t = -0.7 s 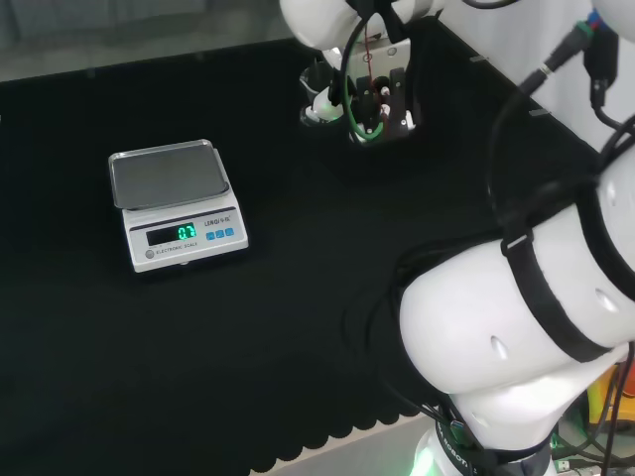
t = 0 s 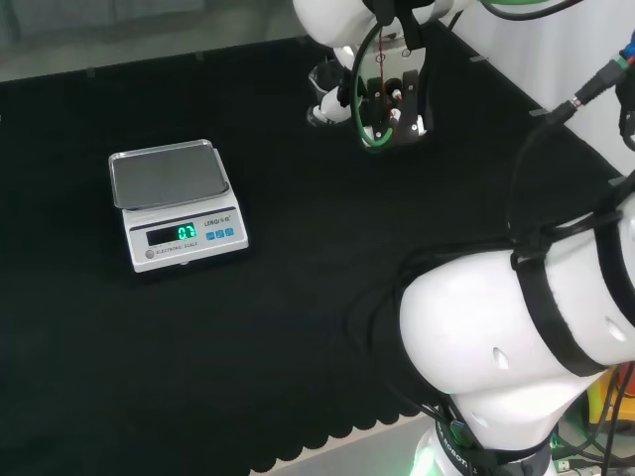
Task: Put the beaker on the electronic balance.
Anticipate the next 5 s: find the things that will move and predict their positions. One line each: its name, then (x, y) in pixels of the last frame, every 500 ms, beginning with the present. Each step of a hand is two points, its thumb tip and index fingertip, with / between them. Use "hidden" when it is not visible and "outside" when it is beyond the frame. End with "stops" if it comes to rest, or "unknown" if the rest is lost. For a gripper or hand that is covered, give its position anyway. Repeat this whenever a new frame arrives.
clear glass beaker: (326, 94) (294, 96) (262, 97) (236, 99) (217, 102) (198, 105) (191, 116) (186, 130) (183, 141) (183, 149) (181, 150)
robot hand: (314, 116)/(331, 82) (282, 118)/(297, 84) (251, 119)/(262, 86) (225, 121)/(233, 88) (208, 122)/(213, 90) (191, 124)/(193, 93) (184, 135)/(185, 104) (179, 148)/(178, 117) (176, 159)/(175, 128) (175, 164)/(175, 133) (164, 153)/(171, 122)

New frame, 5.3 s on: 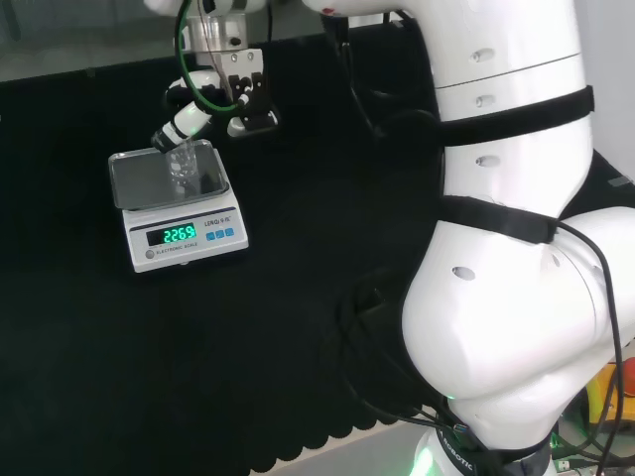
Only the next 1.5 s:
robot hand: (158, 145)/(169, 104) (170, 133)/(182, 85) (222, 104)/(206, 54) (250, 61)/(254, 19)

